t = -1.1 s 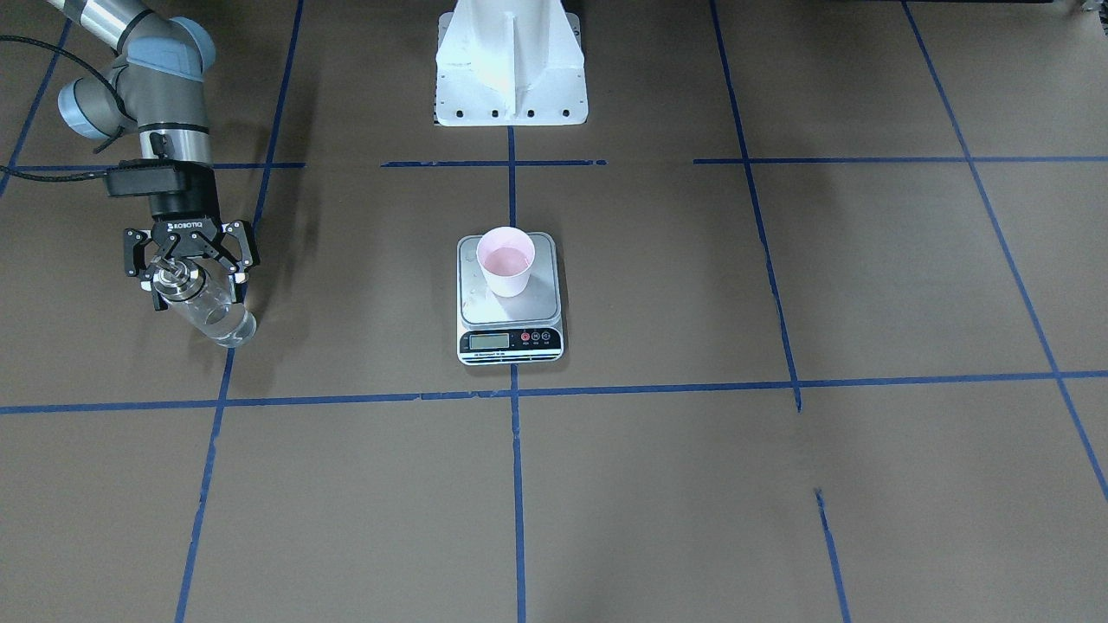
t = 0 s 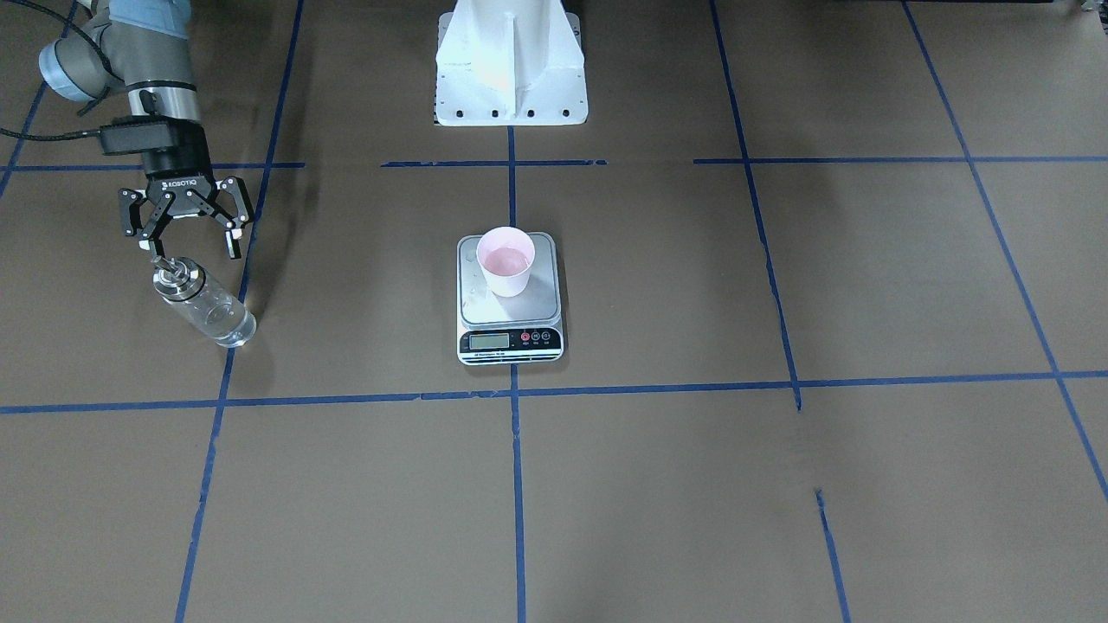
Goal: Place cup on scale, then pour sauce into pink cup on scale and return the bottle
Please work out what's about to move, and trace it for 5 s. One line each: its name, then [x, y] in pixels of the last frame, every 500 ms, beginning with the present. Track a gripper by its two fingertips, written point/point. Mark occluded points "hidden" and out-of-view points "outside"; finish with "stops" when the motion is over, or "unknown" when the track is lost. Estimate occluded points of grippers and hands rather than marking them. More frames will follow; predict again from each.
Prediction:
robot's right gripper: [233, 252]/[164, 261] [203, 220]/[131, 229] [185, 197]/[110, 207] [148, 200]/[70, 212] [49, 217]/outside outside outside outside outside outside outside

